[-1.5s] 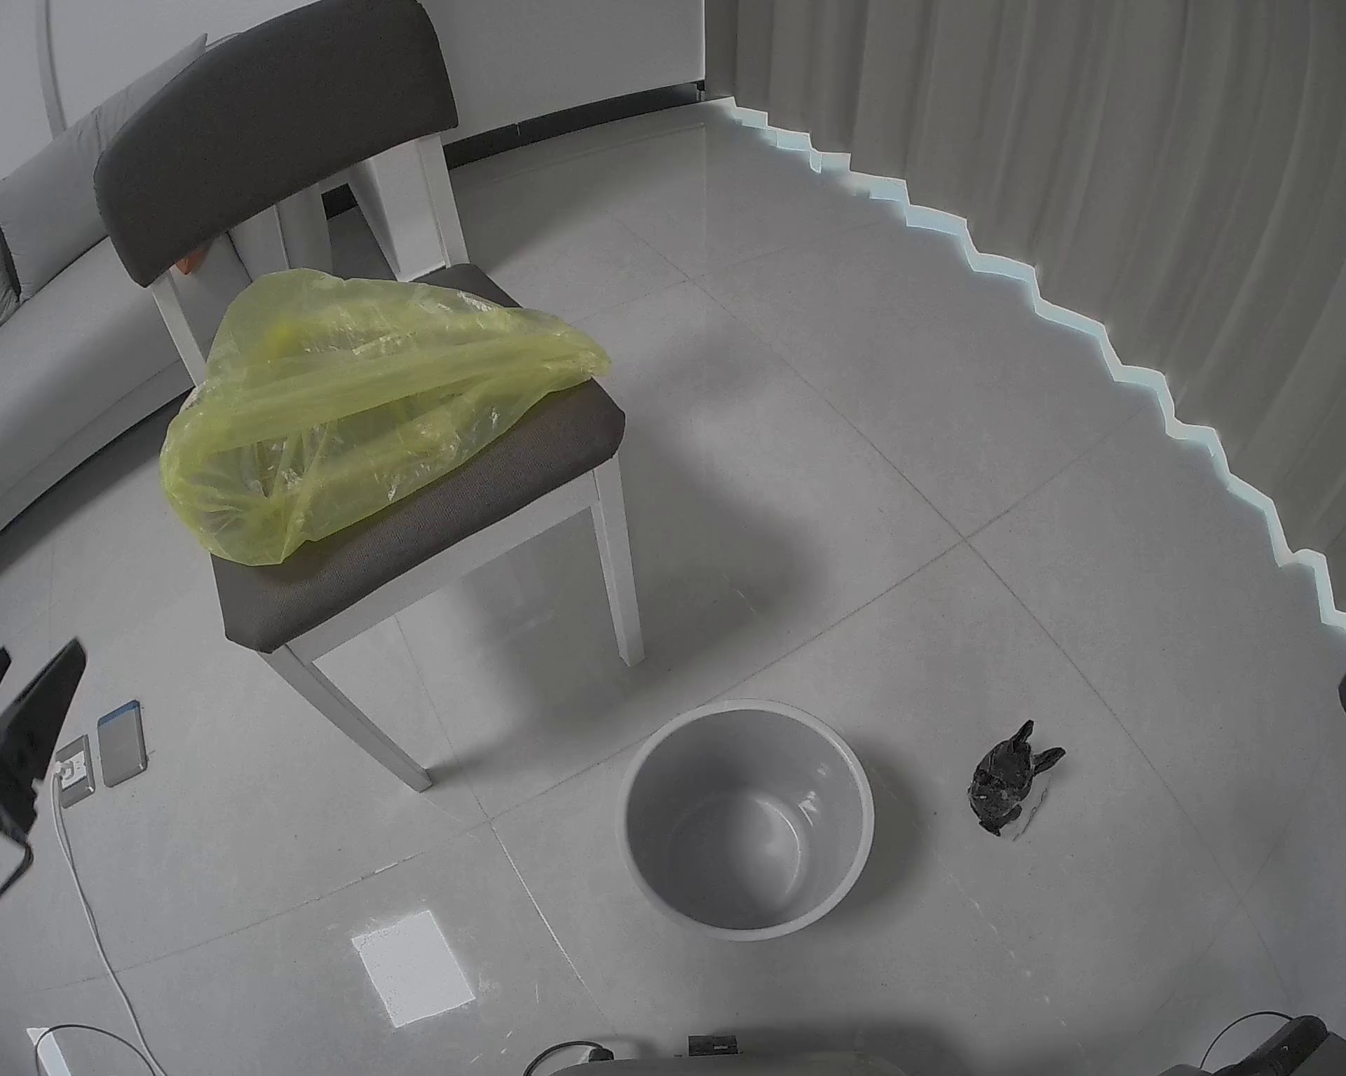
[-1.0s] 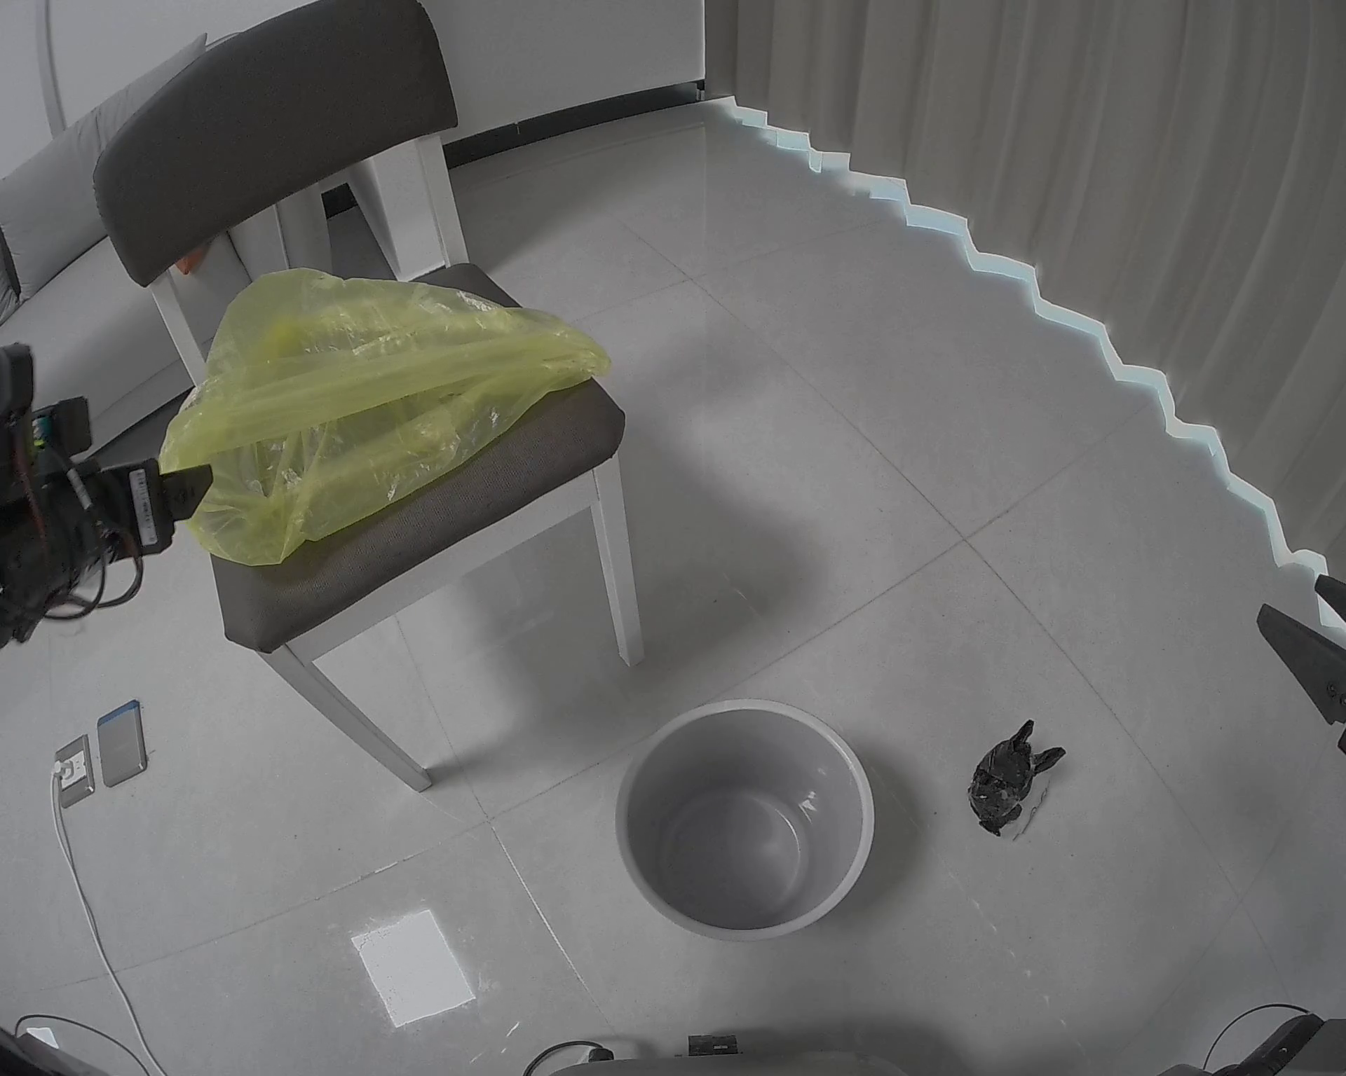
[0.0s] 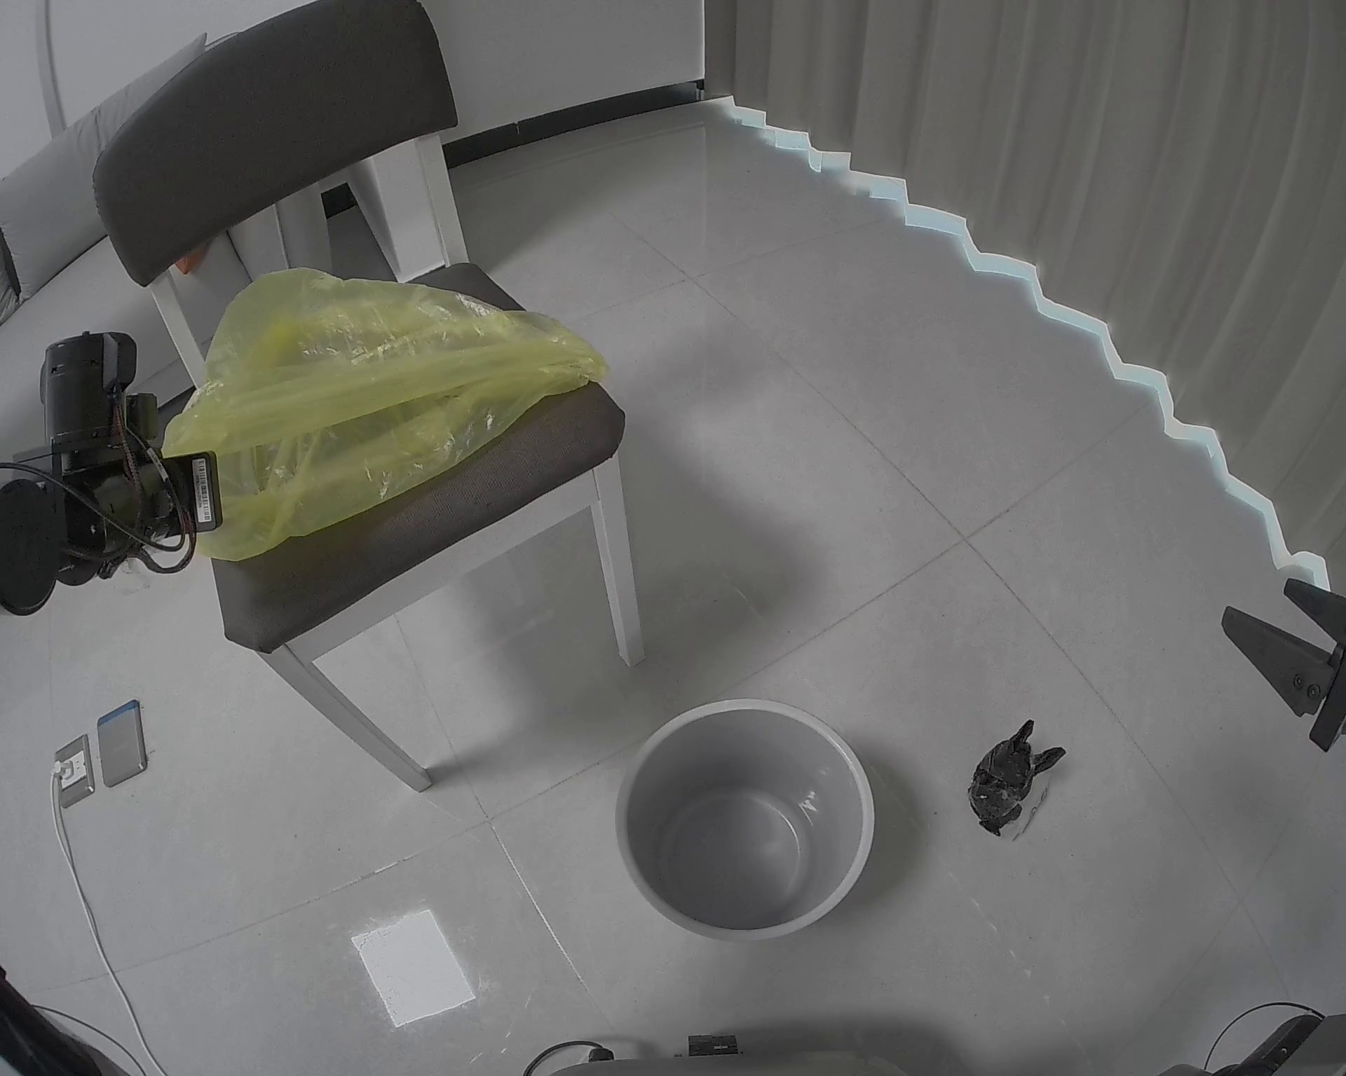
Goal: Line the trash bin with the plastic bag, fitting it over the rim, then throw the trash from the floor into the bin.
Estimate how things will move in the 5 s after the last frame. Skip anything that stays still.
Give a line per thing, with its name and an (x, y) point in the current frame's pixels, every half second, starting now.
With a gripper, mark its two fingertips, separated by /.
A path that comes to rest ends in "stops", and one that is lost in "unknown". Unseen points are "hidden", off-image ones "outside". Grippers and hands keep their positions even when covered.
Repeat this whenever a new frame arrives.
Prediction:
yellow plastic bag: (355, 406) (440, 415) (525, 424) (617, 437) (738, 468) (859, 498) (877, 496) (835, 469) (821, 597) (778, 708) (769, 762)
robot's left gripper: (188, 492)/(196, 491) (215, 395)/(221, 395) (372, 120)/(381, 121) (650, 281)/(664, 291) (838, 373)/(853, 387) (913, 350)/(929, 363) (922, 334)/(939, 348) (831, 220)/(847, 227) (662, 502)/(675, 503) (562, 663)/(571, 663) (591, 755)/(598, 755)
robot's right gripper: (1231, 610)/(1289, 586) (1227, 617)/(1285, 591) (1235, 541)/(1289, 523) (1162, 421)/(1217, 426) (1101, 407)/(1165, 417) (1068, 460)/(1136, 466) (1062, 475)/(1110, 479) (1085, 504)/(1088, 504) (1051, 569)/(1055, 569) (1009, 659)/(1014, 658) (971, 736)/(976, 735)

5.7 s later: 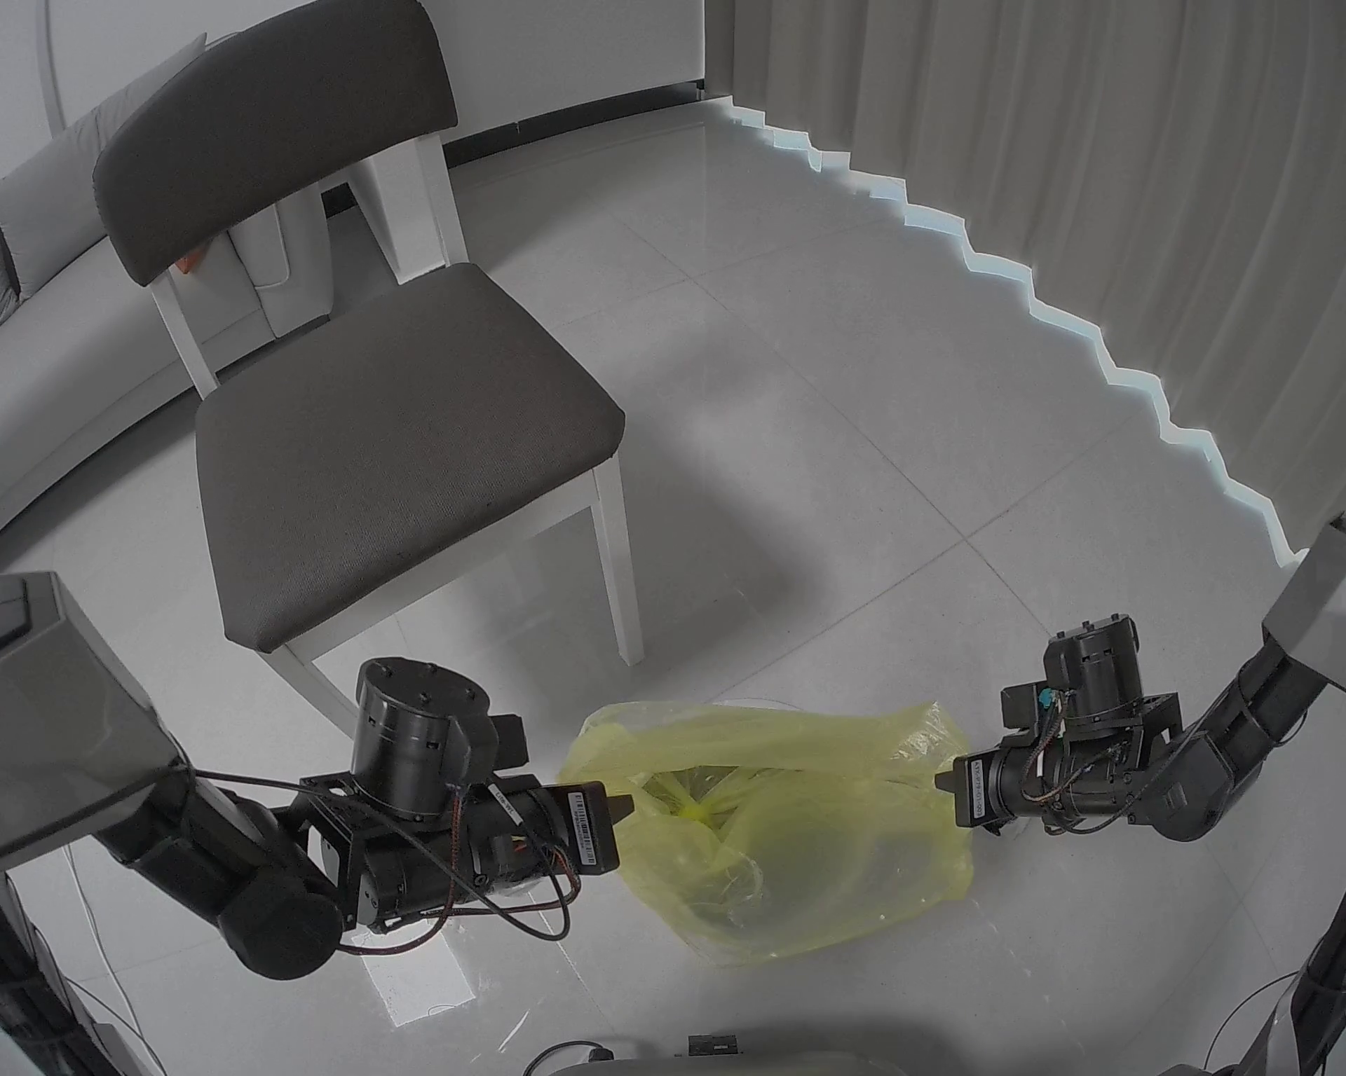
yellow plastic bag: (772, 822) (763, 824) (746, 845) (738, 854) (740, 859) (740, 864) (737, 865) (734, 866) (744, 843) (757, 815) (755, 806)
robot's left gripper: (624, 807)/(630, 807) (627, 809)/(633, 808) (585, 847)/(590, 846) (589, 853)/(594, 854) (586, 875)/(599, 876) (551, 905)/(643, 919) (533, 914)/(627, 931) (532, 909)/(627, 926) (534, 897)/(630, 912) (536, 858)/(633, 869) (533, 825)/(625, 827)
robot's right gripper: (939, 778)/(943, 777) (926, 788)/(930, 787) (894, 820)/(898, 819) (905, 831)/(909, 830) (875, 816)/(959, 790) (802, 740)/(891, 701) (759, 749)/(840, 697) (774, 788)/(817, 751) (809, 744)/(813, 741) (829, 663)/(834, 660) (816, 647)/(820, 645)

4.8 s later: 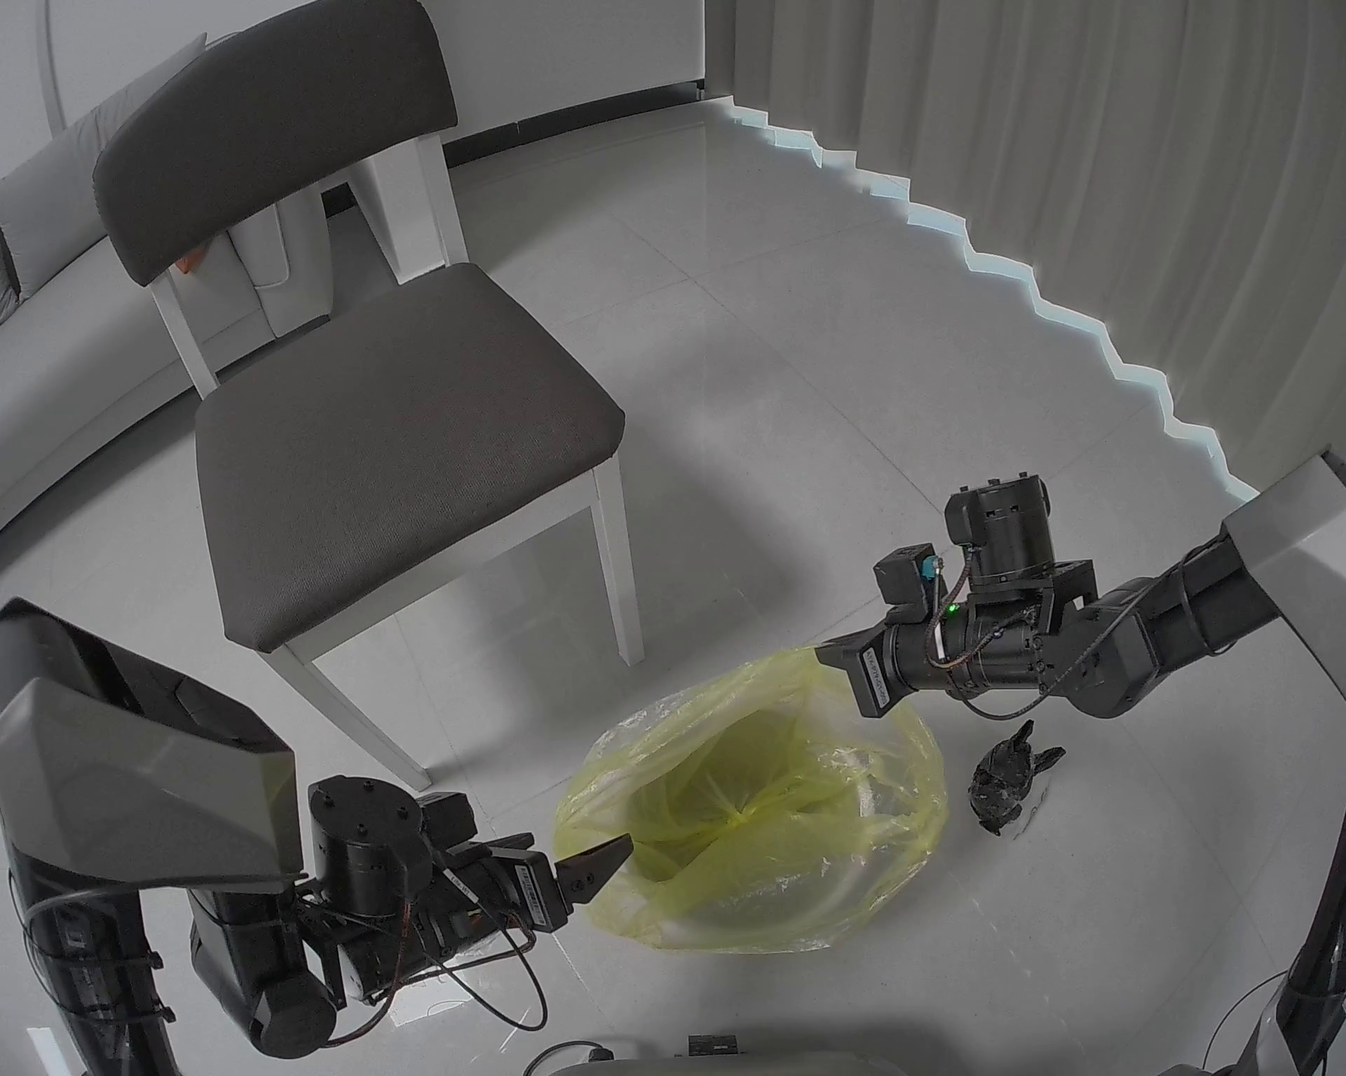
yellow plastic bag: (755, 809) (754, 809) (750, 815) (745, 812) (747, 809) (747, 809) (747, 809) (748, 811) (744, 825) stops
robot's left gripper: (534, 842)/(628, 848) (528, 813)/(616, 810) (515, 825)/(602, 820) (513, 825)/(599, 820) (517, 820)/(603, 815) (518, 815)/(605, 818) (523, 805)/(610, 809) (562, 798)/(612, 802) (582, 826)/(587, 826) (570, 817)/(574, 817) (570, 831)/(574, 832)
robot's right gripper: (820, 651)/(824, 649) (816, 652)/(820, 649) (795, 695)/(799, 692) (789, 664)/(793, 662) (774, 645)/(849, 610) (887, 736)/(963, 701) (914, 790)/(929, 781) (913, 794)/(916, 792) (909, 820)/(912, 818) stops

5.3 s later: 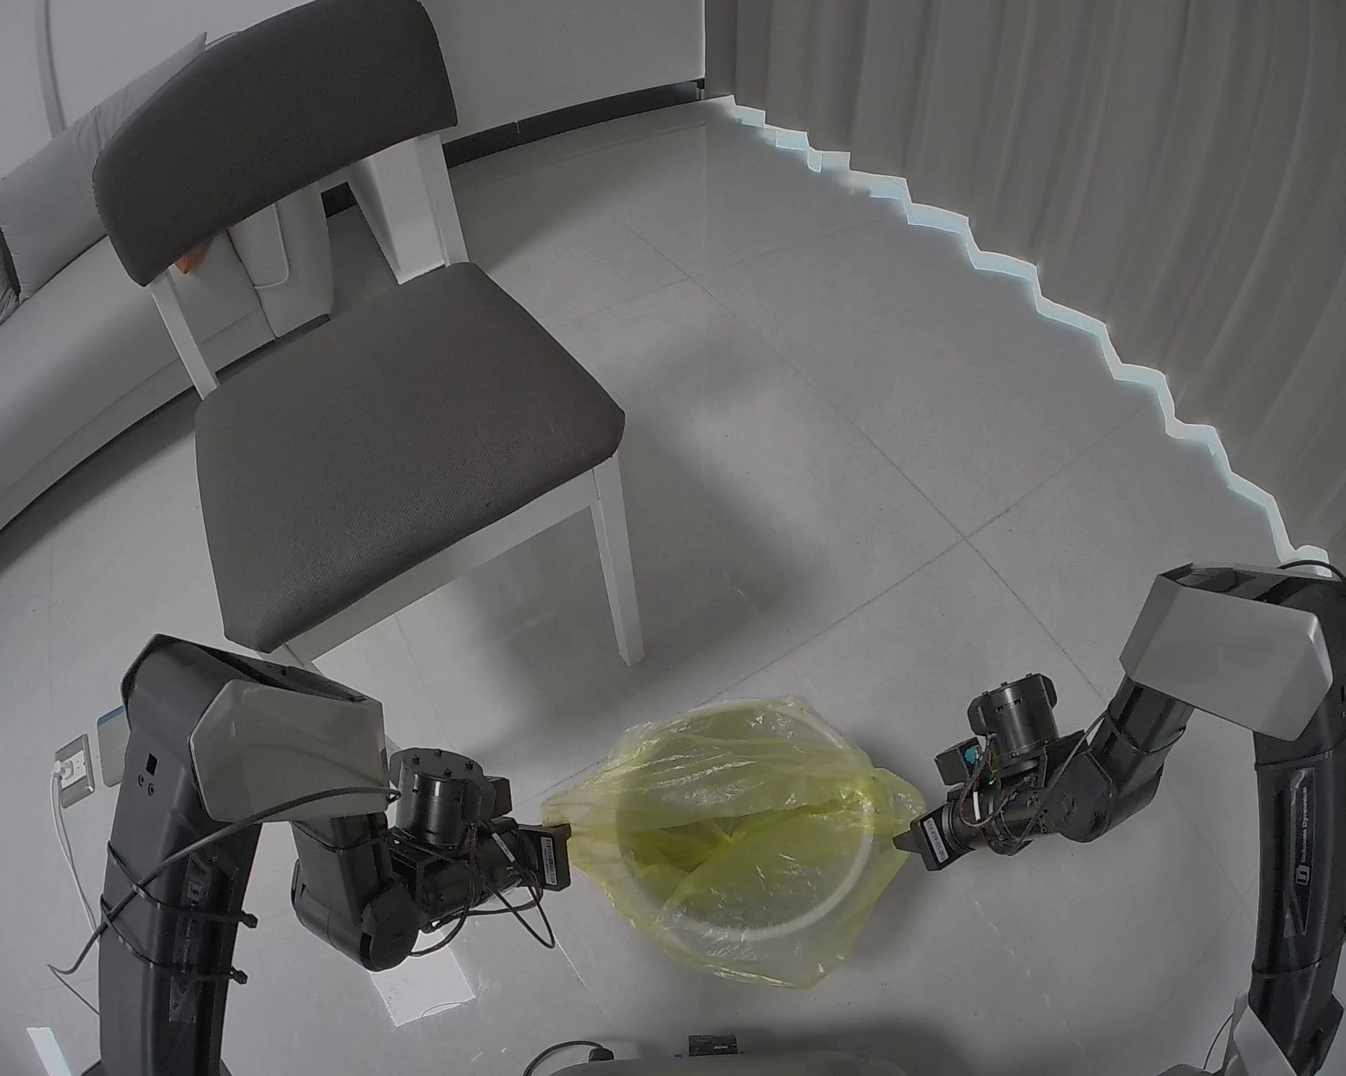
grey trash bin: (744, 820) (744, 820) (744, 820) (744, 820) (739, 829) (734, 839) stops
robot's left gripper: (565, 833)/(570, 833) (517, 831)/(600, 844) (505, 835)/(590, 850) (502, 836)/(587, 850) (490, 824)/(576, 835) (486, 819)/(570, 825) stops
robot's right gripper: (899, 838)/(931, 819) (869, 797)/(945, 749) (781, 766)/(858, 713) (809, 738)/(813, 735) (796, 667)/(799, 665) (785, 720)/(789, 718) (812, 709)/(822, 704) (841, 724)/(915, 688) (879, 820)/(944, 765) (882, 805)/(945, 755) (990, 762)/(1050, 717)

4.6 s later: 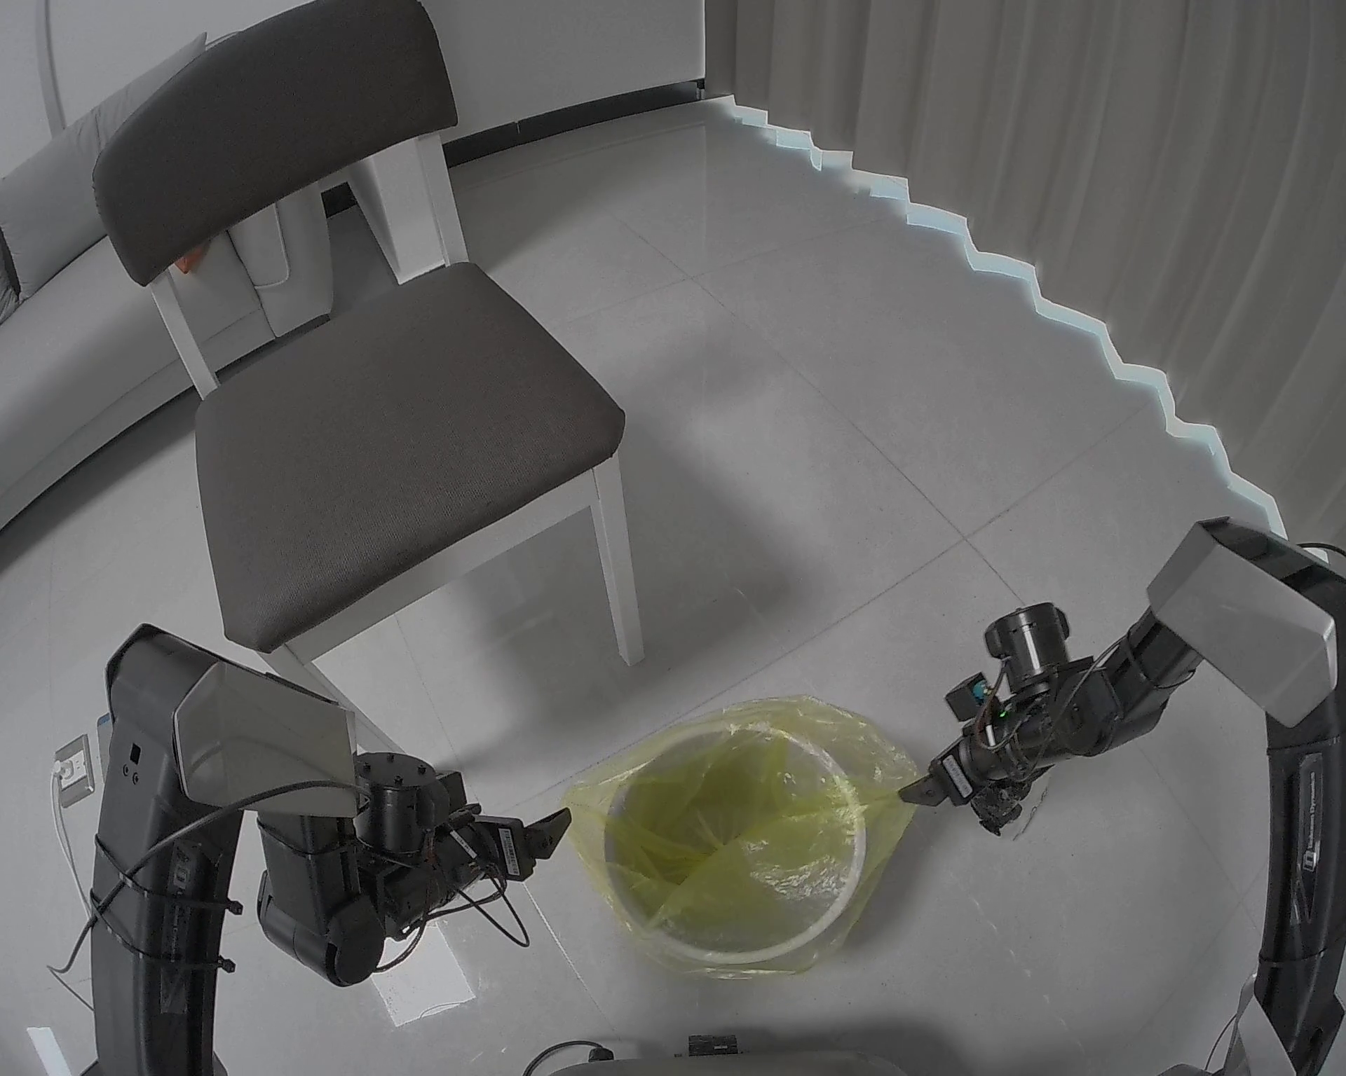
grey trash bin: (734, 841) (726, 841) (717, 841) (709, 841) (704, 845) (709, 845) (713, 845) (732, 845) stops
robot's left gripper: (482, 813)/(567, 821) (485, 812)/(571, 820) (490, 812)/(576, 821) (517, 805)/(603, 817) (535, 805)/(622, 818) (545, 799)/(598, 807) (561, 800)/(565, 801) (511, 812)/(516, 813) (540, 832)/(544, 833) (582, 825)/(586, 826) (567, 815)/(600, 823)
robot's right gripper: (905, 790)/(968, 740) (990, 765)/(1049, 720) (924, 791)/(985, 742) (829, 835)/(893, 777) (841, 837)/(906, 778) (844, 844)/(908, 786) (849, 845)/(914, 787) (880, 826)/(945, 770) (895, 821)/(961, 766) (952, 773)/(1017, 725) (979, 749)/(1043, 708)

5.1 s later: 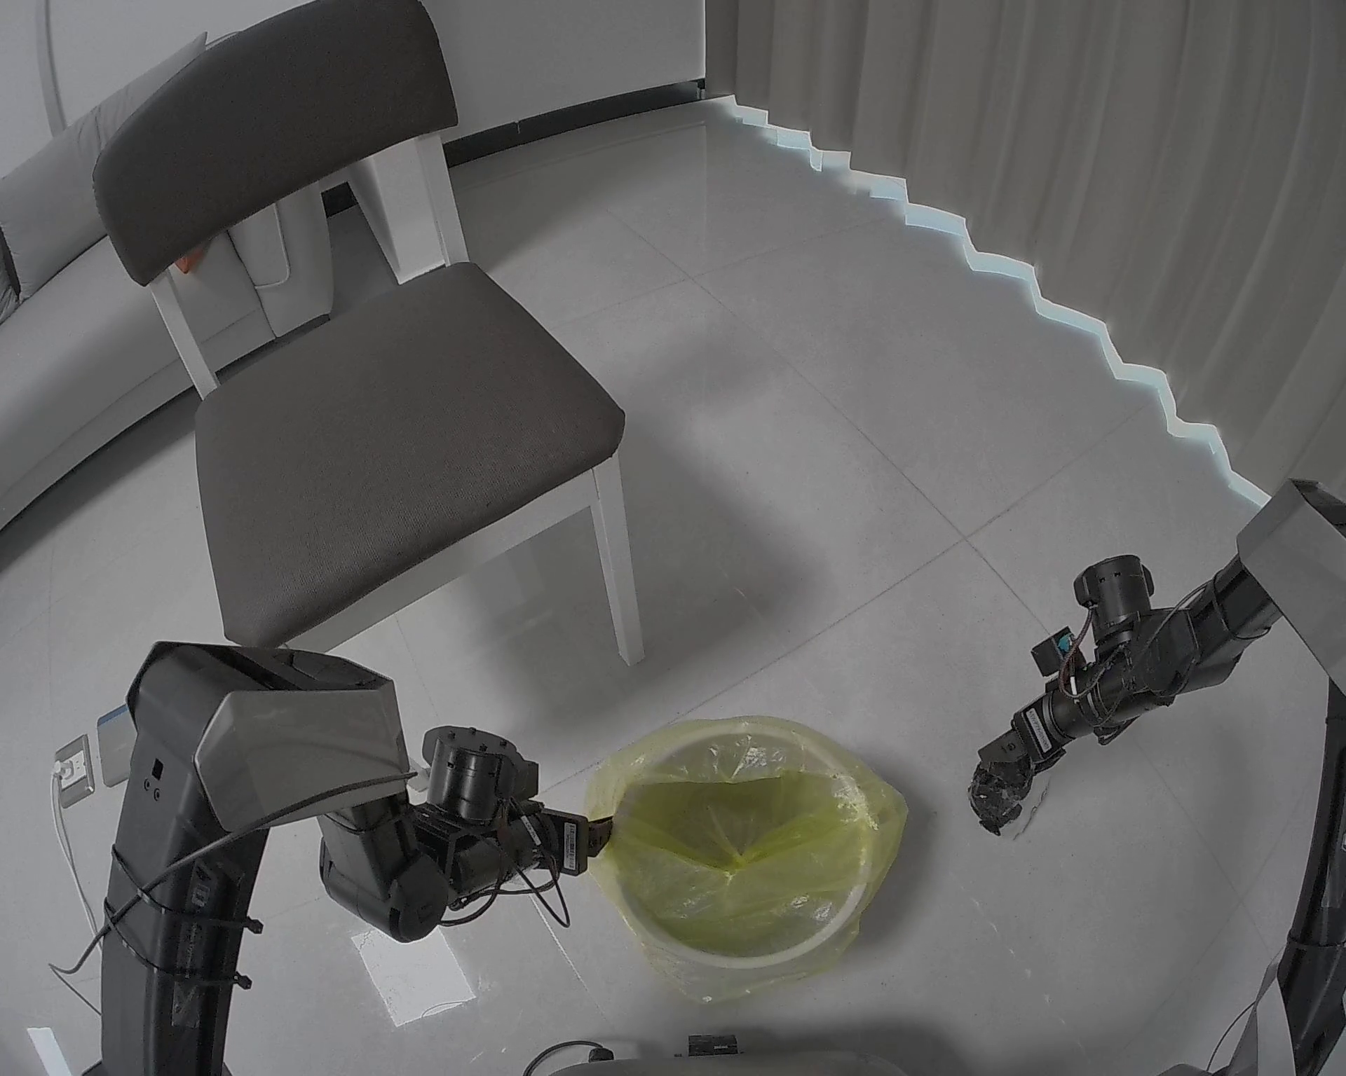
crumpled black trash: (1009, 780) (1009, 780) (1003, 784) (1008, 743) (915, 692) (805, 718) (726, 801) (729, 883) (729, 863) (736, 855) (705, 860)
robot's left gripper: (547, 810)/(615, 825) (515, 796)/(602, 813) (505, 782)/(592, 798) (496, 774)/(585, 788) (466, 755)/(553, 765) (427, 700)/(514, 703) (408, 679)/(494, 680) (410, 690)/(496, 693) (415, 694)/(500, 697) (419, 704)/(504, 708) (448, 726)/(535, 734)
robot's right gripper: (984, 751)/(1047, 710) (992, 760)/(1051, 719) (1008, 753)/(1022, 743) (1033, 727)/(1036, 725) (1013, 607)/(1016, 603) (763, 723)/(766, 717) (729, 756)/(733, 750) (755, 857)/(758, 851) (749, 838)/(752, 833) (763, 812)/(766, 807) (723, 851)/(767, 782)

